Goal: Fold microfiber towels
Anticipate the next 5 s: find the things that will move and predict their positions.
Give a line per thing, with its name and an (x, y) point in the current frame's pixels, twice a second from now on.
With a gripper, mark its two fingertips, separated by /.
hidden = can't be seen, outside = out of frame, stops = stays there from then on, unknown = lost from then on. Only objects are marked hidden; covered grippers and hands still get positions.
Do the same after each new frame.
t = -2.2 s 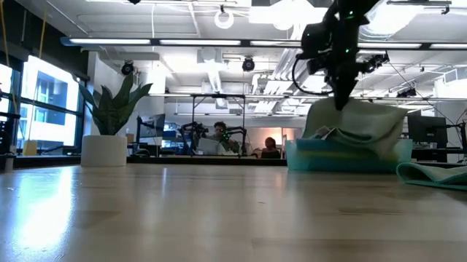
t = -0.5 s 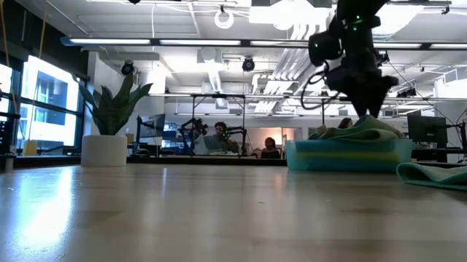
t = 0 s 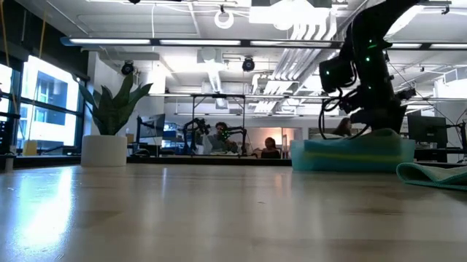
pale green towel with teal trim: (439, 176) (439, 176) (439, 176) (439, 176) (439, 176) (439, 176) (440, 175) (441, 174) (383, 146) (299, 105) (256, 87)
lime green towel: hidden hidden hidden hidden hidden hidden hidden hidden (447, 167) (438, 180) (432, 188)
robot's right gripper: (388, 145)/(394, 139) (357, 103)/(367, 102) (386, 80)/(401, 84) (401, 110)/(419, 110) (405, 160)/(421, 153) (400, 171)/(416, 161) (415, 171)/(427, 159) (420, 168)/(421, 167) (366, 130)/(366, 130) (269, 0)/(269, 0) outside

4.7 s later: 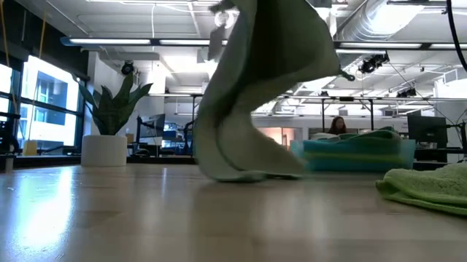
pale green towel with teal trim: (259, 86) (253, 88) (248, 90) (247, 91) (248, 93) (231, 106) (230, 89) (218, 83) (201, 90) (205, 96) (198, 96)
robot's right gripper: outside outside outside outside outside outside outside outside/(245, 14) (210, 50)/(223, 61) (211, 28)/(223, 41) (221, 64)/(235, 72)

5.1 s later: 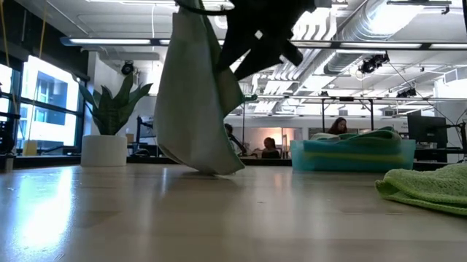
pale green towel with teal trim: (197, 96) (197, 96) (195, 94) (193, 92) (198, 93) (210, 91) (221, 88) (224, 86) (224, 89) (206, 92) (215, 106)
robot's left gripper: outside outside outside outside outside outside outside outside outside outside (70, 36)/(70, 36)
robot's right gripper: (218, 71)/(232, 79) (222, 93)/(232, 98) (222, 65)/(222, 65) outside outside outside outside outside outside outside outside

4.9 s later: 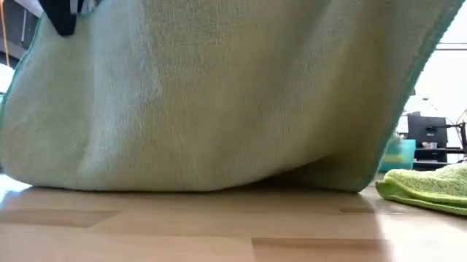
pale green towel with teal trim: (215, 98) (213, 138) (230, 155) (225, 162) (220, 167) (216, 168) stops
robot's left gripper: (63, 20)/(63, 20) (115, 95)/(115, 95) (152, 121)/(152, 121) (150, 142)/(150, 142) (149, 143)/(149, 143) (152, 142)/(152, 142) (144, 142)/(144, 144) (122, 112)/(124, 108) (87, 112)/(97, 101) (47, 146)/(65, 136) (61, 173)/(81, 162)
robot's right gripper: outside (319, 81)/(319, 81) (306, 116)/(306, 116) (301, 128)/(301, 128) (303, 147)/(303, 147) (295, 148)/(295, 148) (299, 148)/(295, 148) (319, 102)/(316, 109) (326, 81)/(331, 99) (345, 76)/(347, 96) (346, 77)/(347, 97)

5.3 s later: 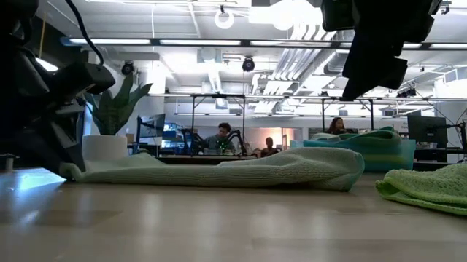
pale green towel with teal trim: (217, 170) (235, 159) (226, 140) (226, 140) (226, 142) (229, 137) (233, 131) (237, 124) (254, 89) (244, 103) (237, 115)
robot's left gripper: (74, 168)/(82, 163) (113, 106)/(114, 106) (157, 52)/(157, 52) (161, 55)/(161, 55) (164, 59)/(164, 59) (165, 54)/(166, 54) (166, 44)/(166, 44) (172, 33)/(172, 33) outside (182, 19)/(182, 19) (162, 46)/(162, 46)
robot's right gripper: (348, 78)/(348, 98) (351, 80)/(351, 99) (337, 74)/(337, 92) (301, 76)/(303, 91) (316, 132)/(310, 131) (323, 179)/(315, 167) (320, 183)/(316, 175) (314, 136)/(314, 136) (317, 58)/(317, 58) (310, 83)/(310, 83) (298, 83)/(298, 83)

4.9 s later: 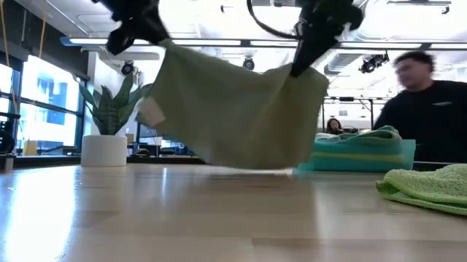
pale green towel with teal trim: (237, 111) (237, 132) (252, 140) (230, 181) (230, 181) (230, 181) (230, 181) (230, 181) (222, 180) (190, 170) (193, 176)
robot's left gripper: (174, 37)/(174, 37) (134, 71)/(134, 71) (94, 95)/(95, 93) (28, 91)/(30, 78) (129, 85)/(129, 79) (145, 129)/(144, 125) (135, 164)/(132, 164) (141, 168)/(137, 168) (135, 150)/(130, 147) (124, 71)/(119, 60) (86, 16)/(83, 11)
robot's right gripper: (292, 76)/(292, 76) (302, 98)/(302, 98) (343, 115)/(342, 116) (382, 107)/(366, 131) (426, 131)/(418, 148) (364, 143)/(387, 163) (347, 169)/(377, 190) (338, 182)/(356, 193) (337, 156)/(337, 156) (257, 114)/(257, 114) (269, 149)/(269, 149)

